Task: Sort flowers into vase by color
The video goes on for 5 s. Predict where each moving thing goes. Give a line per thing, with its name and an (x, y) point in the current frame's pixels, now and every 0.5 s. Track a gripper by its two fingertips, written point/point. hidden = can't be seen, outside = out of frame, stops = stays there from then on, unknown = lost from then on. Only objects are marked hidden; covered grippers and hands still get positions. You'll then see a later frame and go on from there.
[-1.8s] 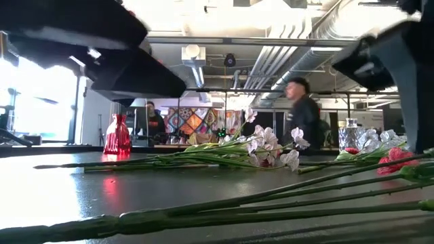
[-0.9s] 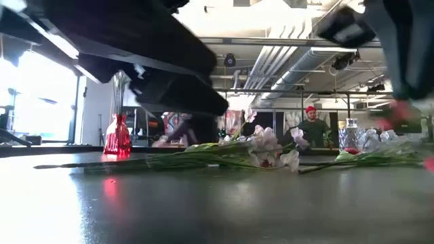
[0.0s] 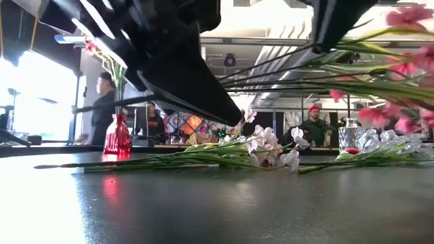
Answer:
pink flower bunch: (336, 78) (276, 56) (221, 17) (212, 3) (220, 5) (224, 6) (217, 4) (206, 3) (203, 8) (202, 20) (202, 30)
left gripper: (236, 125)/(241, 116) (216, 81)/(217, 76) (208, 38)/(208, 33) (211, 29)/(211, 24) (211, 33)/(211, 28) (210, 35)/(210, 30) (212, 28)/(212, 22) (212, 24)/(212, 18) (212, 37)/(212, 30) (210, 50)/(211, 41) (209, 53)/(210, 41)
right gripper: (317, 52)/(325, 51) outside (279, 22)/(294, 31) (281, 83)/(293, 89) (357, 111)/(368, 110) (328, 37)/(334, 38) (319, 14)/(324, 15) (255, 3)/(259, 2) (223, 0)/(227, 0) (204, 3)/(207, 0) (199, 10)/(199, 2)

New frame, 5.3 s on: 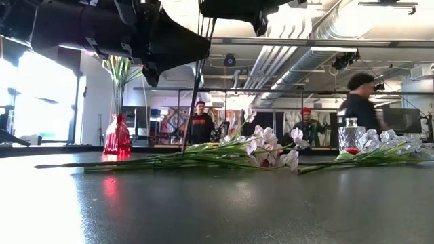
pink flower bunch: (205, 30) (201, 27) hidden (106, 17) (99, 17) (107, 17) (112, 19) (113, 24) (115, 35) (110, 51) (103, 56)
left gripper: (208, 53)/(210, 43) (204, 36)/(205, 30) outside (111, 1)/(107, 0) (102, 8)/(100, 4) (109, 14)/(106, 10) (113, 26)/(111, 22) (116, 48)/(113, 45) (119, 71)/(116, 68) (121, 96)/(118, 93) (118, 108)/(122, 106)
right gripper: (201, 14)/(200, 7) (207, 21)/(203, 9) (226, 24)/(217, 9) (260, 54)/(251, 45) (269, 63)/(260, 59) (270, 69)/(264, 64) (270, 73)/(266, 69) (269, 77)/(266, 73) (269, 80)/(265, 77) (270, 82)/(267, 78) (279, 88)/(275, 85)

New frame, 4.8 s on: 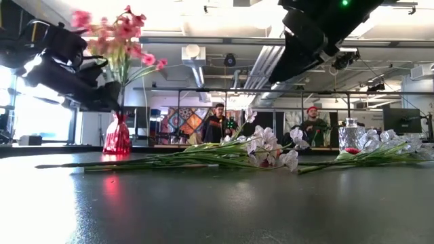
pink flower bunch: (103, 54) (104, 58) (103, 59) (102, 61) (100, 61) (99, 61) (99, 61) (98, 61) stops
left gripper: (121, 108)/(118, 106) (114, 108)/(128, 106) (104, 98)/(118, 94) (108, 90)/(119, 74) (83, 96)/(93, 80) (65, 94)/(77, 79) (73, 85)/(80, 75) (85, 93)/(87, 69) (91, 115)/(94, 99) (97, 137)/(100, 129) (108, 153)/(111, 149)
right gripper: (272, 83)/(269, 80) (289, 96)/(285, 92) (298, 101)/(294, 99) (319, 113)/(315, 110) (357, 125)/(353, 122) (372, 122)/(366, 119) (411, 113)/(404, 110) (424, 58)/(418, 54) (399, 68)/(393, 60) (373, 78)/(368, 66) (358, 87)/(353, 73)

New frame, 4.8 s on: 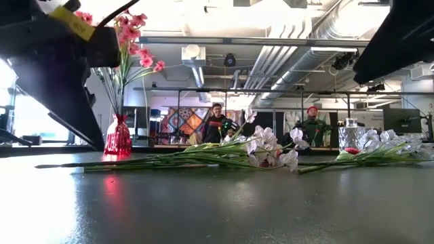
white flower bunch: (220, 152) (220, 152) (220, 152) (224, 150) (242, 128) (254, 33) (229, 8) (237, 5) (252, 12) (251, 5) (257, 11)
left gripper: (101, 150)/(104, 147) (119, 156)/(122, 153) (136, 162)/(141, 158) (152, 165)/(156, 161) (164, 149)/(168, 144) (217, 67)/(219, 63) (233, 7)/(234, 3) (228, 17)/(230, 11) (238, 40)/(239, 36) (245, 20)/(246, 16) (246, 37)/(247, 34)
right gripper: (358, 84)/(353, 70) (358, 91)/(352, 79) (357, 99)/(351, 88) (357, 104)/(350, 95) (353, 101)/(346, 91) (321, 75)/(311, 59) (290, 6)/(284, 0) (282, 3)/(279, 0) (299, 56)/(301, 43) (288, 46)/(292, 26) (254, 29)/(252, 12)

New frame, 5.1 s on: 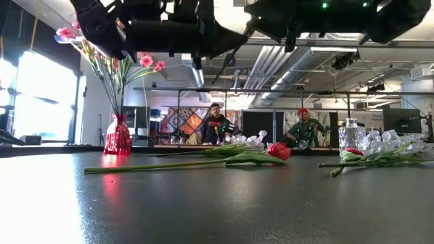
white flower bunch: (258, 12) (272, 24) (304, 34) (332, 42) (338, 44) (339, 51) (339, 60) (325, 74) (319, 71) (328, 66) (354, 54)
left gripper: (246, 41)/(248, 37) (240, 72)/(243, 67) (229, 100)/(232, 96) (224, 102)/(226, 99) (223, 103)/(226, 99) (220, 108)/(220, 91) (216, 113)/(212, 81) (210, 127)/(206, 97) (199, 150)/(199, 123) (196, 156)/(199, 127) (194, 155)/(197, 132)
right gripper: (247, 26)/(244, 9) (255, 50)/(254, 47) (297, 69)/(295, 66) (333, 68)/(329, 66) (339, 68)/(335, 66) (343, 78)/(338, 76) (346, 90)/(341, 88) (343, 84)/(333, 80) (340, 68)/(327, 59) (349, 61)/(335, 55) (360, 43)/(345, 35)

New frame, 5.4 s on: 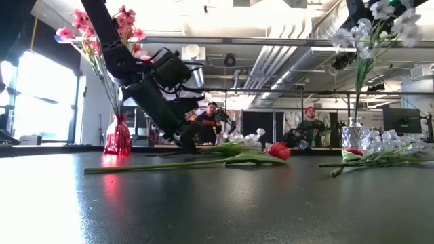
white flower bunch: (228, 144) (244, 123) (253, 69) (247, 26) (241, 7) (249, 5) (264, 6) (305, 7) (336, 19) (342, 46) (346, 49)
left gripper: (195, 152)/(197, 146) (214, 136)/(215, 131) (226, 94)/(227, 90) (232, 53)/(233, 49) (232, 33)/(232, 30) (238, 34)/(238, 31) (241, 46)/(242, 42) (244, 66)/(245, 61) (243, 68)/(244, 64) (244, 77)/(245, 73) (243, 83)/(244, 79)
right gripper: (363, 30)/(349, 24) (339, 28)/(327, 20) (344, 8)/(336, 4) (314, 13)/(309, 8) (269, 13)/(263, 8) (248, 17)/(246, 10) (250, 27)/(248, 24) (293, 34)/(290, 31) (335, 37)/(331, 35) (346, 67)/(342, 65) (348, 70)/(343, 68)

